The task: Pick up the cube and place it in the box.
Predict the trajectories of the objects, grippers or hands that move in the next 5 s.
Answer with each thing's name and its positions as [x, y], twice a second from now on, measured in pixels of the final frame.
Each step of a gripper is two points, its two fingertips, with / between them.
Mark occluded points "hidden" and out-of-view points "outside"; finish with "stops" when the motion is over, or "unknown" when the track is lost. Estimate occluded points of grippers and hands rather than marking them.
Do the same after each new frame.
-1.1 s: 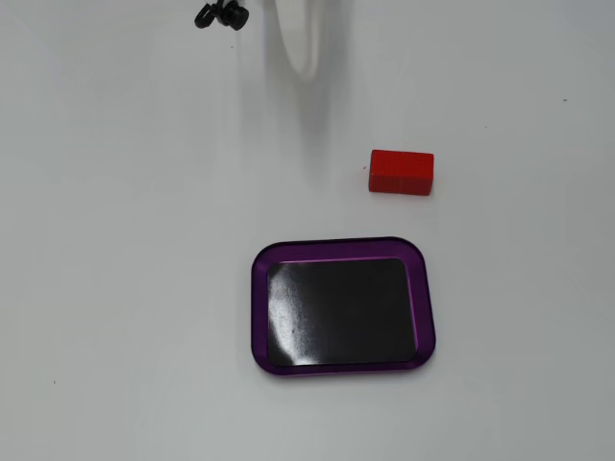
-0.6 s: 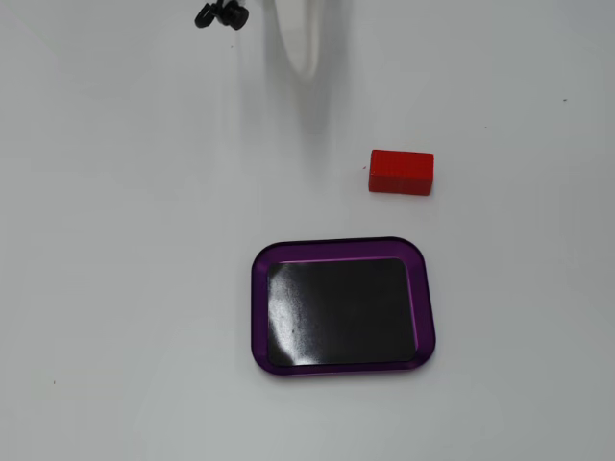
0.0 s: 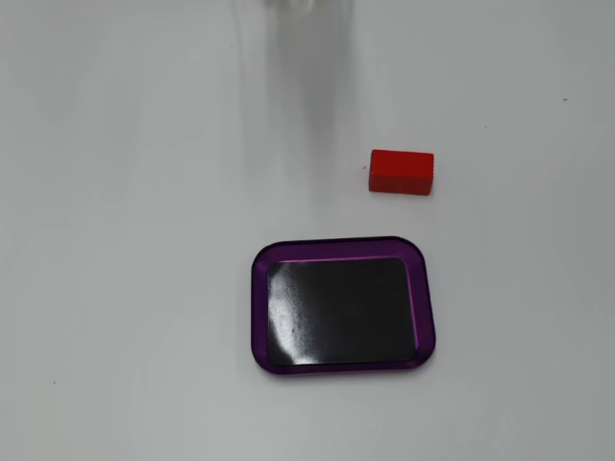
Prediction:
red rectangular block: [401, 172] [401, 172] [401, 172] [401, 172] [400, 169] [400, 165] [401, 89] [335, 161] [338, 249] [343, 290] [351, 334]
white robot gripper: [299, 7]/[303, 12] [398, 121]/[375, 96] [447, 156]/[410, 111] [432, 183]/[398, 132] [420, 192]/[396, 147] [406, 189]/[397, 158] [409, 109]/[397, 94] [337, 181]/[334, 164] [341, 272]/[337, 243] [341, 282]/[337, 253] [339, 229]/[337, 208]

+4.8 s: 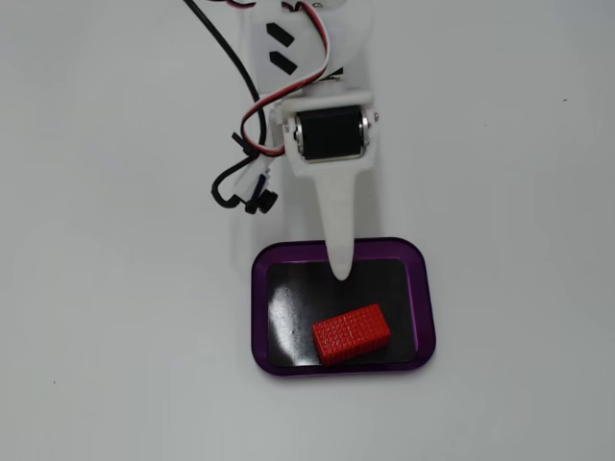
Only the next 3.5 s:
white robot gripper: [341, 279]/[337, 253] [335, 153]/[336, 141] [330, 26]/[334, 29] [334, 63]/[339, 68] stops

